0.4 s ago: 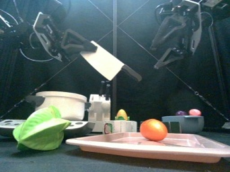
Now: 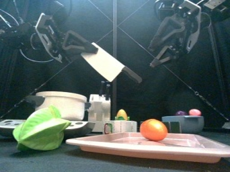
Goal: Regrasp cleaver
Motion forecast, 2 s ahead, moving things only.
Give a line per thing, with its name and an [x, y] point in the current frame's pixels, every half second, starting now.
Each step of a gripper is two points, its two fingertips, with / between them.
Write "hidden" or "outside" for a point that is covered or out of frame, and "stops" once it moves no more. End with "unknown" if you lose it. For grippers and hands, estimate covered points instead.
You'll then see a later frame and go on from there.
cleaver with black handle: [109, 64] [116, 56] [119, 57] stops
left gripper: [97, 50]/[95, 52] [105, 44]/[102, 46] [108, 44]/[105, 47] [108, 44]/[105, 47] [107, 42]/[101, 49]
right gripper: [150, 50]/[151, 66] [146, 62]/[145, 74] [143, 66]/[142, 72] [142, 65]/[141, 70] [142, 65]/[142, 70]

